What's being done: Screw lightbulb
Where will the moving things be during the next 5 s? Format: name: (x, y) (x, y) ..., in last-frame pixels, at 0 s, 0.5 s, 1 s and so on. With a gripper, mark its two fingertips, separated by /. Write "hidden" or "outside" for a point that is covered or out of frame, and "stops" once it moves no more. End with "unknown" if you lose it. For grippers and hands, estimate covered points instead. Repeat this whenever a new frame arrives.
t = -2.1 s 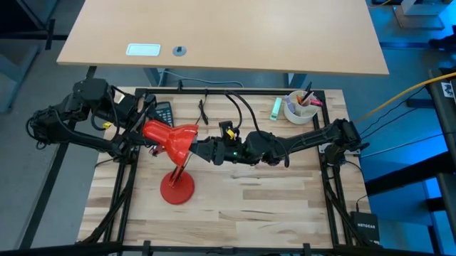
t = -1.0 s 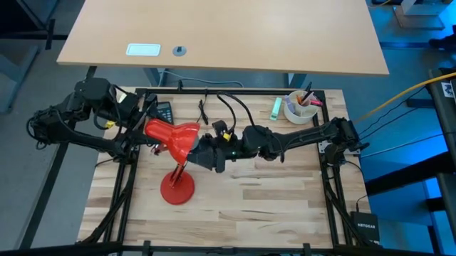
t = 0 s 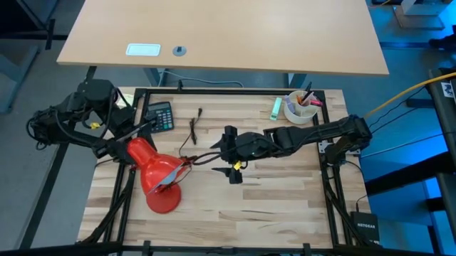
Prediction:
red desk lamp: (161, 175) (169, 164) (177, 152) (178, 154) (173, 159) (171, 160) stops
white lightbulb: (166, 174) (180, 147) (195, 120) (198, 124) (190, 134) (188, 138) (188, 140) stops
robot's left gripper: (154, 153)/(137, 164) (168, 137)/(157, 151) (175, 113)/(172, 129) (177, 111)/(172, 129) (170, 121)/(163, 138) (167, 126)/(159, 143) stops
robot's right gripper: (212, 169)/(211, 149) (215, 163)/(214, 143) (223, 145)/(226, 124) (222, 142)/(225, 120) (220, 144)/(224, 122) (206, 152)/(207, 129) (203, 141)/(207, 121) (194, 142)/(195, 130) (191, 139)/(192, 133) (192, 138)/(193, 128) (192, 142)/(192, 137)

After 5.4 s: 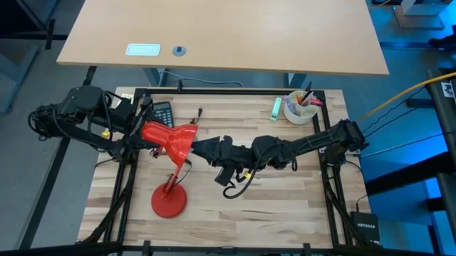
white lightbulb: (187, 142) (187, 142) (187, 142) (186, 141) (185, 141) (186, 139) (186, 141) (185, 143) (185, 142) (188, 137) (189, 129)
robot's left gripper: (167, 127)/(159, 144) (167, 128)/(159, 144) (167, 128)/(159, 144) (167, 127)/(159, 145) (167, 128)/(159, 145) (168, 128)/(160, 145) (167, 129)/(159, 145) (168, 128)/(160, 145) (168, 128)/(160, 145) (167, 127)/(160, 144) (170, 114)/(166, 131)
robot's right gripper: (189, 149)/(190, 144) (186, 144)/(187, 140) (185, 147)/(188, 135) (186, 145)/(186, 141) (186, 142)/(186, 142) (186, 142)/(186, 142) (185, 149)/(185, 148) (186, 145)/(186, 145) (186, 143)/(186, 144) (186, 152)/(186, 151) (203, 184)/(201, 167)

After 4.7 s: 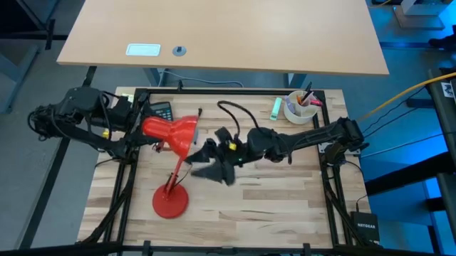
red desk lamp: (172, 159) (174, 155) (168, 165) (164, 172) (163, 173) (164, 171) (165, 167) (166, 159) (168, 155) (165, 154) (163, 154)
white lightbulb: (188, 134) (190, 126) (183, 145) (176, 159) (175, 160) (177, 157) (179, 153) (181, 146) (183, 142) (180, 140) (178, 140)
robot's left gripper: (169, 121)/(163, 137) (169, 118)/(165, 135) (169, 135)/(162, 151) (159, 147)/(149, 163) (159, 146)/(150, 162) (161, 143)/(152, 159) (161, 143)/(153, 159) (162, 134)/(156, 151) (163, 124)/(160, 142) (147, 119)/(138, 139) (131, 135)/(118, 148)
robot's right gripper: (191, 176)/(186, 163) (217, 172)/(216, 152) (228, 169)/(230, 147) (219, 178)/(221, 157) (196, 191)/(199, 173) (180, 204)/(181, 187) (176, 205)/(176, 188) (181, 187)/(181, 171) stops

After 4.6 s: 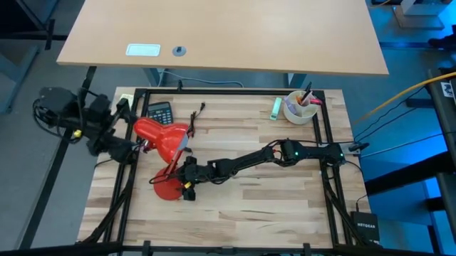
white lightbulb: (179, 140) (177, 139) (177, 139) (176, 138) (176, 138) (172, 135) stops
robot's left gripper: (145, 122)/(135, 141) (133, 140)/(122, 154) (142, 145)/(135, 159) (148, 137)/(147, 144) (151, 141)/(151, 141) (155, 137)/(155, 138) (153, 144)/(153, 144) (152, 148)/(152, 148) (152, 148)/(152, 148) (149, 155)/(149, 156) (163, 165)/(163, 165)
robot's right gripper: (180, 188)/(181, 173) (179, 188)/(181, 172) (179, 188)/(181, 172) (178, 188)/(179, 172) (178, 188)/(179, 172) (171, 187)/(173, 171) (175, 189)/(176, 172) (179, 192)/(178, 175) (186, 190)/(184, 173) (198, 190)/(194, 173) (201, 192)/(196, 173)

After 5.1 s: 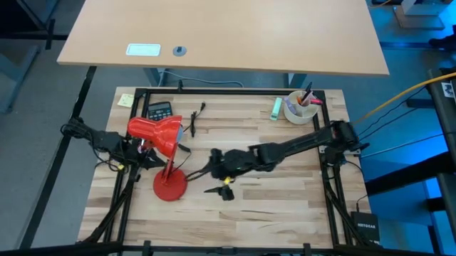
robot's left gripper: (165, 164)/(165, 165) (170, 162)/(170, 162) (171, 161)/(171, 161) (172, 160)/(172, 161) (171, 160)/(171, 160) (171, 164)/(171, 164) (174, 157)/(174, 157) stops
robot's right gripper: (203, 191)/(199, 172) (226, 171)/(224, 152) (259, 150)/(260, 133) (273, 150)/(274, 133) (284, 146)/(284, 130) (281, 147)/(282, 132) (281, 148)/(282, 133) (281, 147)/(282, 132) (284, 161)/(280, 145) stops

